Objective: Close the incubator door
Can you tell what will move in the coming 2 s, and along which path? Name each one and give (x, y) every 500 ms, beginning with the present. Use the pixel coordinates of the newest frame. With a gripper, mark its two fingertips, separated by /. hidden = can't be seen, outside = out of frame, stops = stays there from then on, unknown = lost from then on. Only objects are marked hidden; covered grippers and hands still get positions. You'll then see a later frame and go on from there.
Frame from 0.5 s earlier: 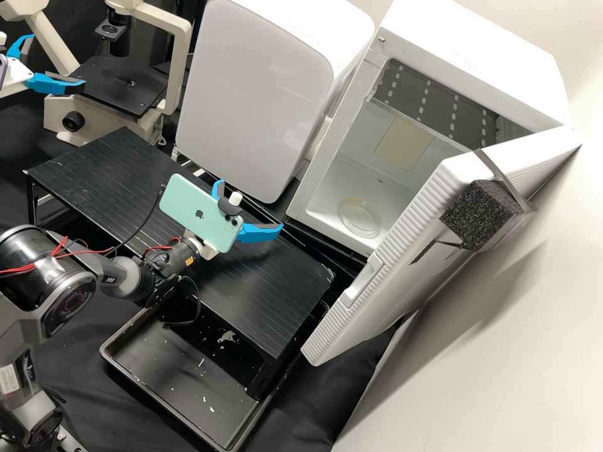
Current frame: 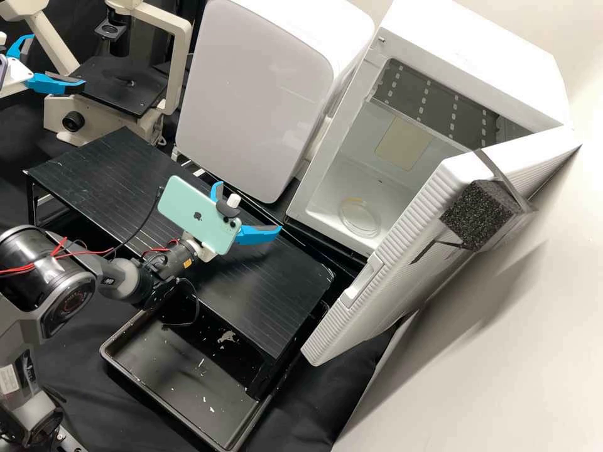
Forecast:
robot's right gripper: (288, 250)/(233, 197) (280, 305)/(230, 231) (296, 413)/(276, 305) (329, 424)/(310, 319) (332, 389)/(302, 291)

